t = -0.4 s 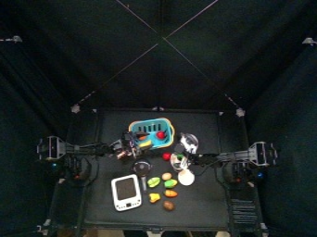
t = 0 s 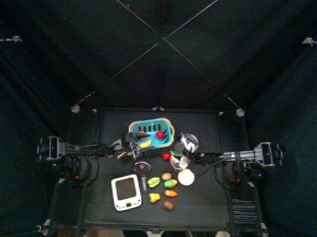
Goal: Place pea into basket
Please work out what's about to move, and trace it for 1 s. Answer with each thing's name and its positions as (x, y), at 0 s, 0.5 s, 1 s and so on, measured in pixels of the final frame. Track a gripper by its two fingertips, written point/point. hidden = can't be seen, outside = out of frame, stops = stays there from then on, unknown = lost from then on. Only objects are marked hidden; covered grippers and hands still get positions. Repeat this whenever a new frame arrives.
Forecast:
green pea pod: (176, 154) (164, 138) (157, 142)
right gripper: (175, 155)/(175, 152) (162, 140)/(162, 136) (159, 144)/(158, 138)

